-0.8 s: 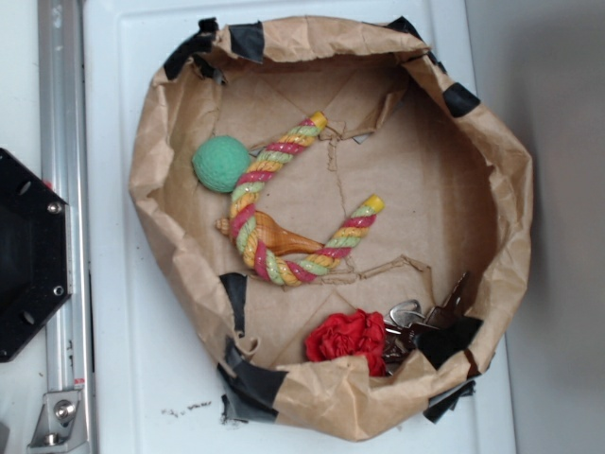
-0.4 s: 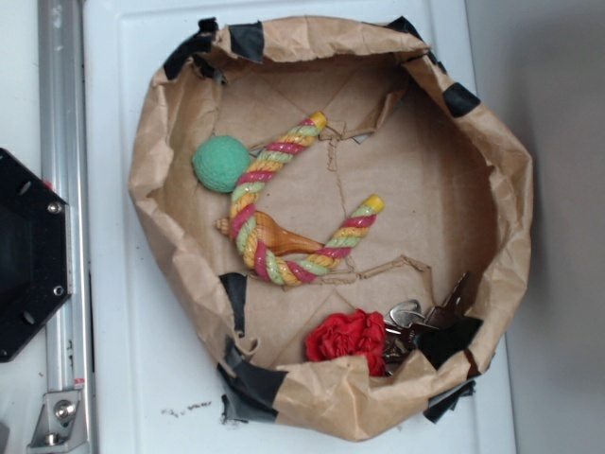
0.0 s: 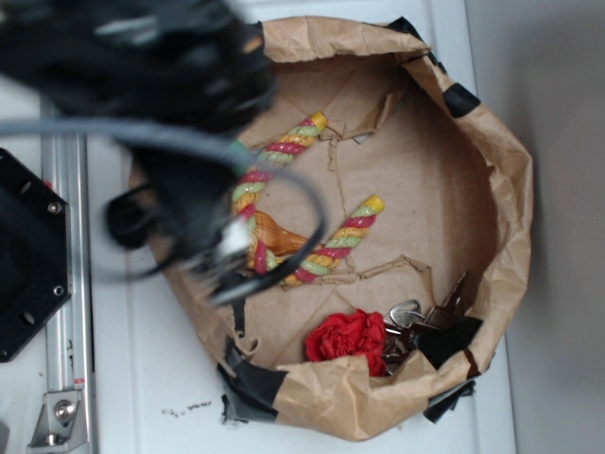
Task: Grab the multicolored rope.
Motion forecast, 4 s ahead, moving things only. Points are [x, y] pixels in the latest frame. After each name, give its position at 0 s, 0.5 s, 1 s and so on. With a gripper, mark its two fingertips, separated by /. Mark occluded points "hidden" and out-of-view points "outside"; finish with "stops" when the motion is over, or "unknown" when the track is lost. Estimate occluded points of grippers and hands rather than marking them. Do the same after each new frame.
multicolored twisted rope: [291, 210] [291, 210] [291, 210] [291, 210] [291, 210] [291, 219] [286, 225] [271, 224] [257, 223]
robot's right gripper: [146, 98]/[192, 225] [310, 74]/[382, 143] [290, 101]/[356, 158] [243, 90]/[302, 152] [246, 93]/[300, 156] [282, 127]/[330, 188] [290, 157]/[316, 190] [283, 157]/[306, 187] [282, 133]/[295, 180]

